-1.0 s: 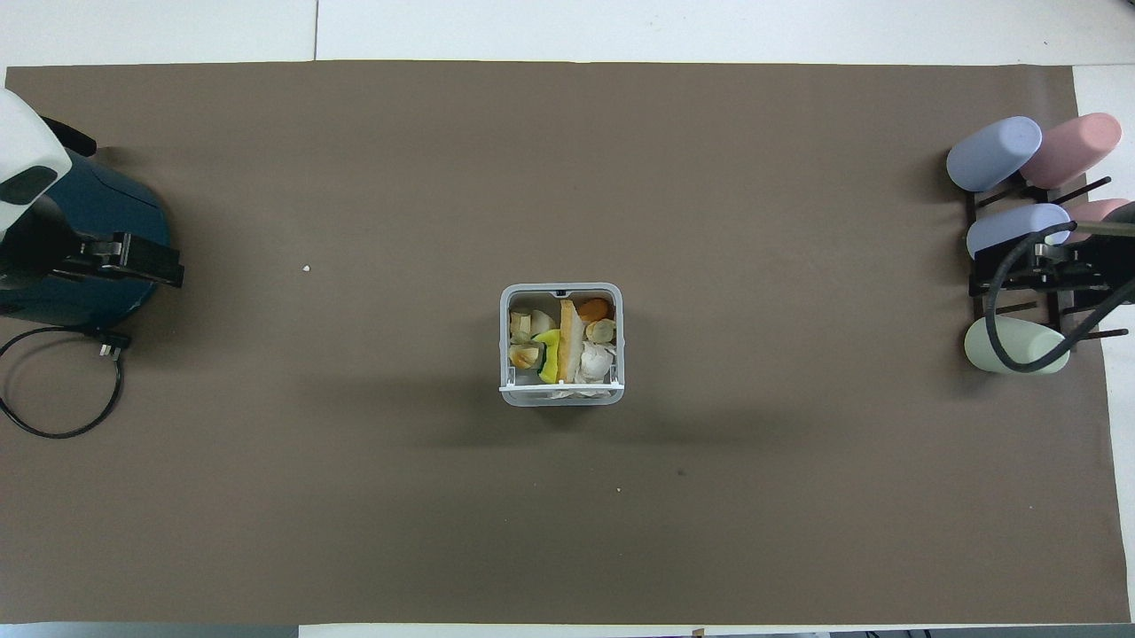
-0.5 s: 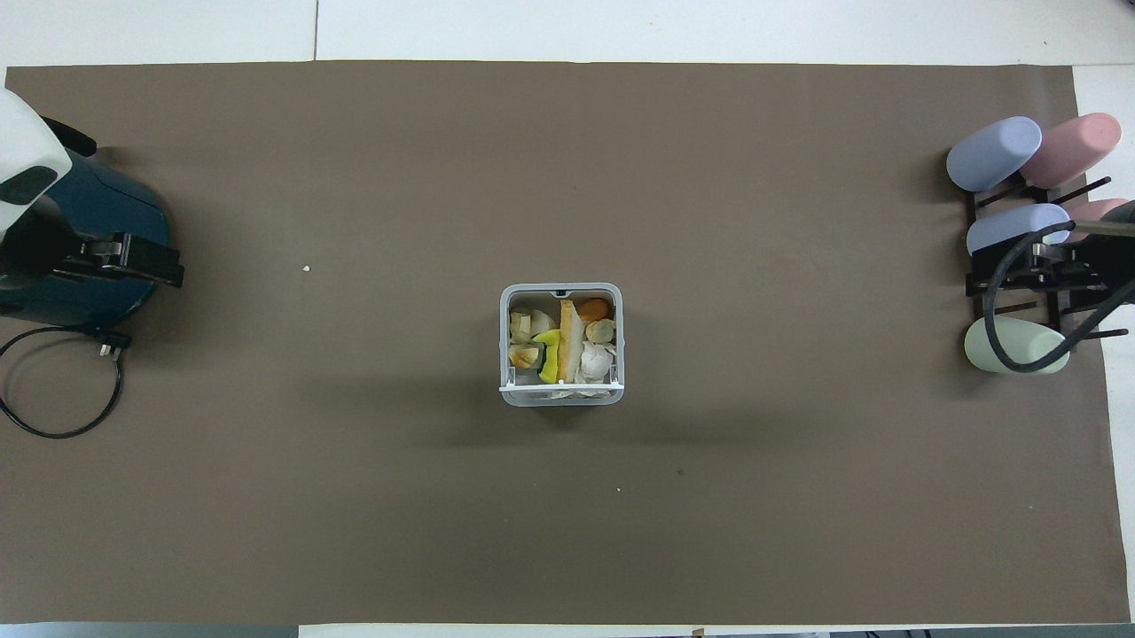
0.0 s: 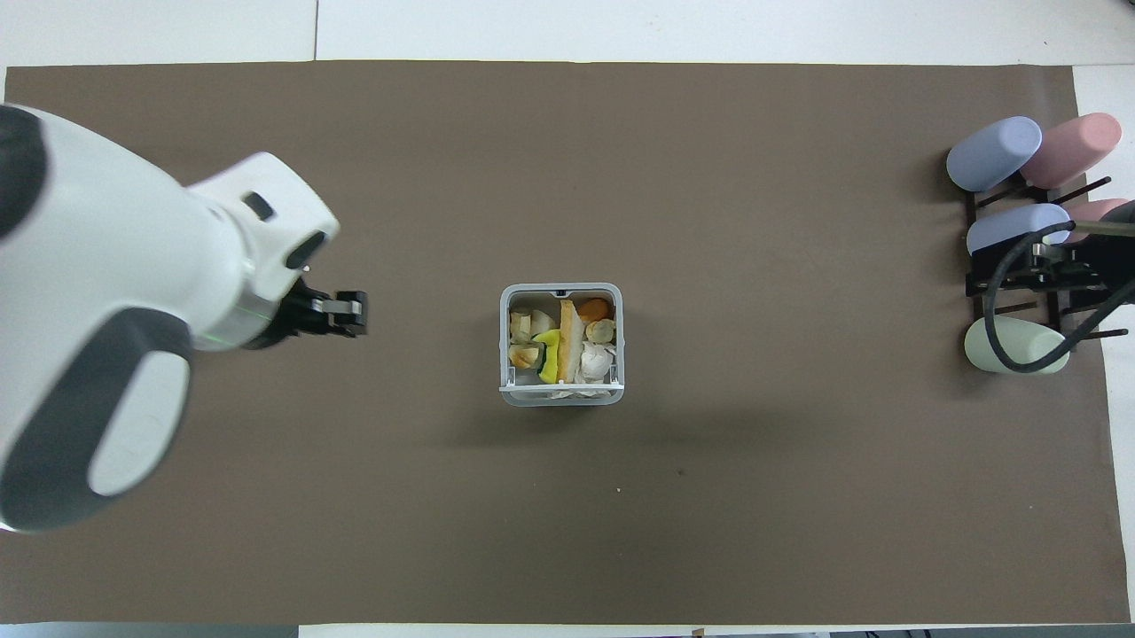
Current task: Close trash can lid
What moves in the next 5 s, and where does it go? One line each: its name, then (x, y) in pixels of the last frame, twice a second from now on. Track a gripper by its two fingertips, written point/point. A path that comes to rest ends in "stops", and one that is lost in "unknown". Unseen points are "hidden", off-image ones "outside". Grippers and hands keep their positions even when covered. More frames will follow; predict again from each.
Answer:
white trash can lid: (560, 390) (560, 390) (561, 379) (562, 354) (562, 345) stops
robot's left gripper: (353, 324)/(297, 323) (517, 427)/(516, 427) (543, 398)/(543, 398) (539, 345)/(539, 345) (537, 296)/(536, 296) (540, 289)/(539, 289) (541, 290)/(540, 290) (546, 288)/(545, 289) (556, 287)/(555, 287) (521, 282)/(508, 285) (308, 251)/(228, 258)

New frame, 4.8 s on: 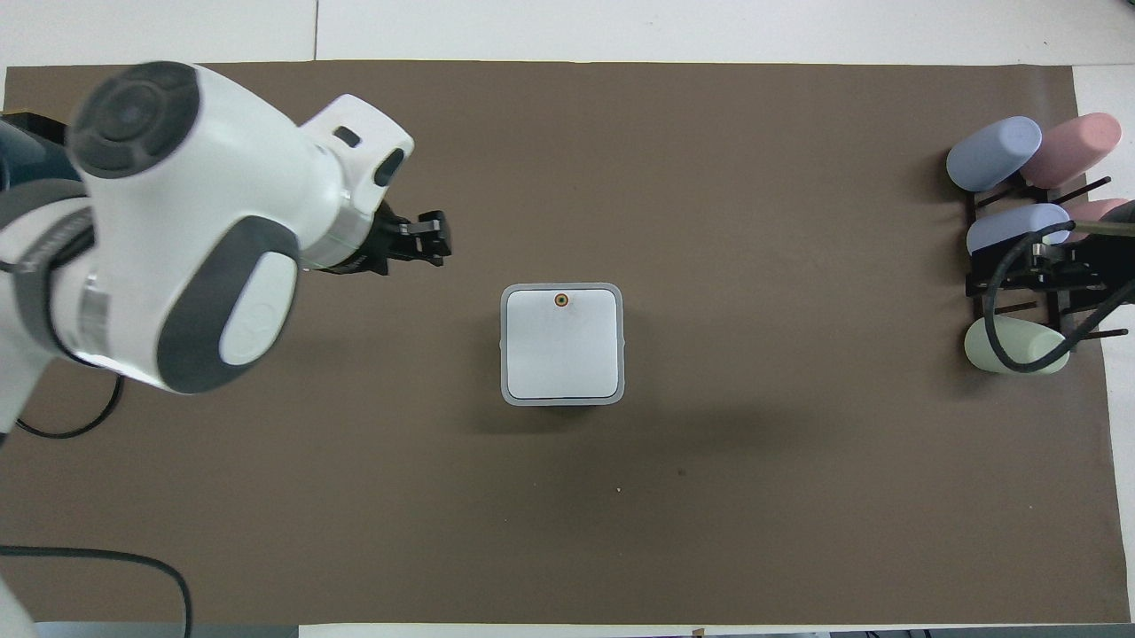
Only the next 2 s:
robot's left gripper: (421, 251)/(370, 260) (183, 271)/(99, 270) (130, 293)/(32, 287) stops

